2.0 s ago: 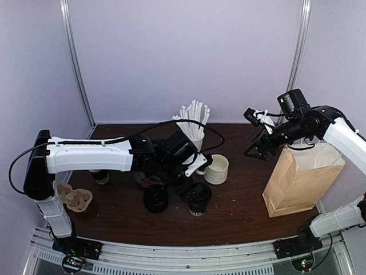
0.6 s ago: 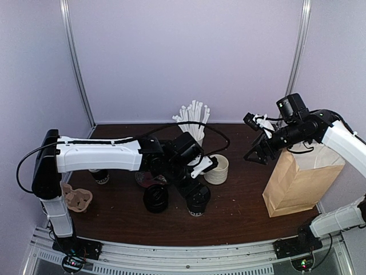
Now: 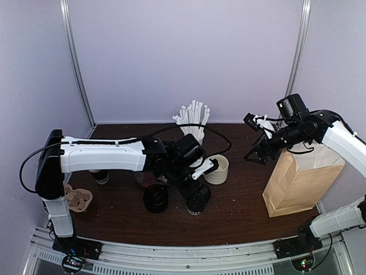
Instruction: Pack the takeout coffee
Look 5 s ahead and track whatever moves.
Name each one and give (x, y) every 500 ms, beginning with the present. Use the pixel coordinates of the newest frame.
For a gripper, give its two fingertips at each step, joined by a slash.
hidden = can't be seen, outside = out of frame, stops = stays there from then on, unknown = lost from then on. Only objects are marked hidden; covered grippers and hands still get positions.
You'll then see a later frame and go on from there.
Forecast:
black coffee cup with lid: (197, 199) (171, 165) (148, 140) (137, 144) (135, 146) stops
black paper cup, white inside: hidden hidden (94, 159) (94, 159) (94, 159) (94, 159) (94, 159) (94, 159) (94, 159) (96, 154) (95, 147)
robot's left gripper: (192, 184)/(204, 200) (173, 157)/(188, 169) (137, 129)/(154, 132) (127, 137)/(144, 138) (126, 137)/(145, 138) (112, 121)/(129, 121) (93, 147)/(107, 149) (94, 155)/(102, 158) (96, 156)/(99, 157) (98, 148)/(98, 148) (101, 145)/(101, 145)

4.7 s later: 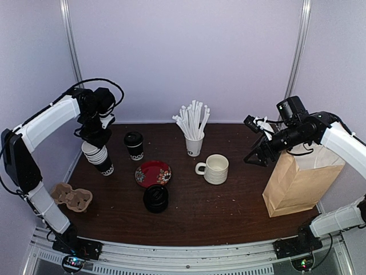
black paper cup, white inside: (97, 152) (95, 143) (121, 148) (161, 160) (176, 179) (186, 199) (190, 203) stops
robot's left gripper: (100, 147)/(101, 147) (102, 142)/(102, 142) (97, 124)/(97, 124) (160, 147)/(160, 147) (188, 185)/(188, 185) (194, 205)/(194, 205) (194, 206)/(194, 206) (188, 194)/(193, 211) (150, 178)/(164, 192) (159, 187)/(171, 196) (162, 195)/(168, 199)
robot's right gripper: (245, 161)/(252, 149) (245, 161)/(252, 149) (245, 161)/(252, 149) (247, 159)/(255, 148) (252, 152)/(261, 143) (252, 152)/(261, 143) (252, 152)/(261, 143) (251, 152)/(261, 143) stops

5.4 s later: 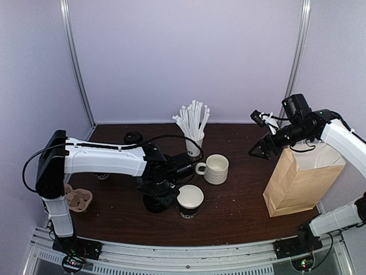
black plastic lid: (156, 195) (156, 195) (156, 195) (156, 195) (156, 195) (157, 184) (169, 145) (184, 124) (180, 118) (184, 113) (187, 115)
robot's left gripper: (160, 197)/(167, 202) (162, 200)/(166, 203) (161, 194)/(166, 198) (161, 199)/(166, 203) (162, 202)/(164, 203) (161, 194)/(163, 195) (176, 152)/(178, 154) (188, 136)/(190, 139) (185, 129)/(186, 132) (188, 123)/(190, 126) (191, 125)/(192, 128)
robot's right gripper: (249, 153)/(258, 145) (249, 153)/(258, 144) (249, 154)/(257, 145) (248, 154)/(257, 145) (248, 154)/(257, 145) (248, 154)/(257, 145) (235, 132)/(240, 130) (199, 122)/(194, 135) (201, 106)/(189, 122) (197, 111)/(186, 127) (197, 111)/(186, 126)

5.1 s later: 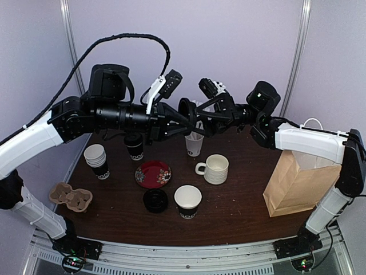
black plastic lid: (188, 115) (187, 116) (191, 128) (197, 151) (194, 172) (191, 188) (189, 192) (188, 194) stops
robot's left gripper: (191, 125)/(192, 128) (192, 123)/(195, 130) (177, 131)/(186, 145) (150, 184)/(161, 197) (131, 163)/(146, 172) (121, 156)/(137, 163) (119, 155)/(135, 162) (118, 156)/(134, 163) (117, 158)/(134, 165) (135, 176)/(150, 178) (158, 191)/(170, 190)
robot's right gripper: (197, 111)/(186, 126) (195, 114)/(186, 126) (195, 125)/(191, 134) (208, 158)/(210, 154) (200, 178)/(203, 164) (196, 197)/(196, 180) (191, 203)/(191, 184) (193, 202)/(192, 183) (190, 202)/(190, 180) (203, 198)/(203, 176) (207, 193)/(212, 186)

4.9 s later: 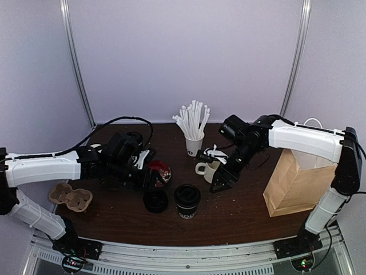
robot's left gripper: (154, 188)/(167, 187) (165, 192)/(175, 190) (167, 194)/(176, 193) (166, 194)/(175, 193) (167, 195)/(175, 194) (167, 195)/(176, 195) (165, 191)/(175, 191) (161, 188)/(173, 188) (166, 181)/(174, 180) (169, 185)/(177, 184) (169, 188)/(176, 187)
robot's right gripper: (211, 193)/(216, 184) (198, 195)/(203, 191) (197, 194)/(201, 191) (200, 190)/(204, 188) (199, 193)/(204, 192) (199, 194)/(204, 194) (200, 189)/(205, 187) (202, 185)/(208, 181) (201, 201)/(206, 198) (194, 203)/(200, 201) (194, 203)/(200, 200)

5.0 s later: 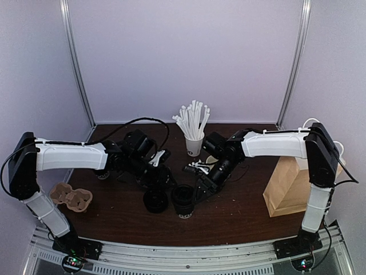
black paper cup, white inside: (184, 202) (184, 202) (185, 202) (185, 200) (184, 200) (184, 200) (184, 199) (188, 195) (215, 144) (238, 134) (242, 142)
black plastic lid: (184, 195) (184, 195) (185, 195) (186, 194) (184, 193) (184, 193) (184, 192) (187, 188) (217, 137) (240, 126) (243, 135)
robot's left gripper: (169, 188)/(176, 187) (169, 189)/(175, 188) (170, 189)/(175, 189) (163, 182)/(173, 182) (151, 165)/(165, 167) (131, 157)/(150, 161) (122, 155)/(142, 159) (122, 155)/(142, 159) (122, 155)/(142, 159) (127, 155)/(147, 160) (128, 157)/(148, 162)
robot's right gripper: (194, 203)/(200, 200) (195, 204)/(203, 201) (196, 202)/(203, 199) (199, 193)/(205, 187) (204, 183)/(208, 170) (186, 199)/(184, 177) (183, 199)/(182, 180) (185, 200)/(183, 183) (207, 145)/(211, 129) (238, 125)/(248, 117) (237, 137)/(247, 130)

